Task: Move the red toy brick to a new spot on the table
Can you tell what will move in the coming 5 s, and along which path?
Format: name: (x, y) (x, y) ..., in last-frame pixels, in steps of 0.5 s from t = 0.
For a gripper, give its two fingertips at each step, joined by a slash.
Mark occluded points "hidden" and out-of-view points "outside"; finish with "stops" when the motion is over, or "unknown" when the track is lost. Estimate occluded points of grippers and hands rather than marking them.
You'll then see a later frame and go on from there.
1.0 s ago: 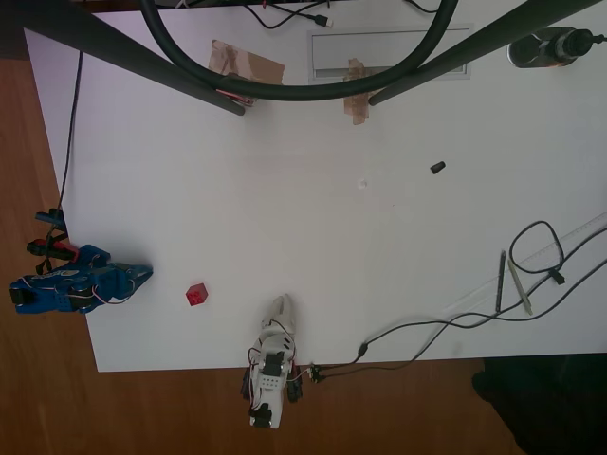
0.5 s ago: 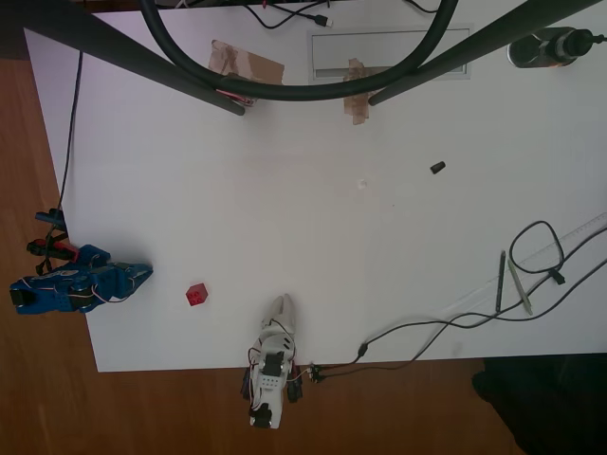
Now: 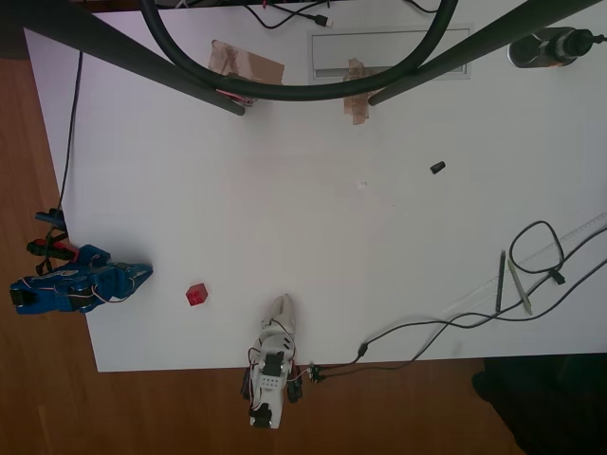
red toy brick: (196, 294) (196, 294) (196, 294) (196, 294) (196, 294) (196, 294) (195, 296) (201, 287) (228, 277) (252, 265) (267, 259)
gripper: (156, 268)/(156, 268) (158, 275)/(158, 275) (176, 283)/(176, 283) (199, 298)/(198, 291) (203, 312)/(205, 290) (199, 312)/(202, 287) (201, 304)/(203, 292) (209, 293)/(209, 280) (237, 282)/(236, 270) (261, 271)/(261, 259) (275, 266)/(277, 256)

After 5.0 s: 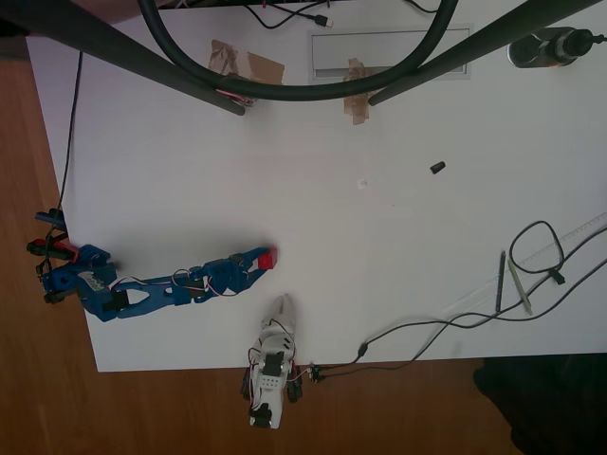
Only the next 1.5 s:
gripper: (275, 266)/(277, 256) (277, 275)/(280, 260) (271, 289)/(275, 276) (183, 286)/(184, 283)

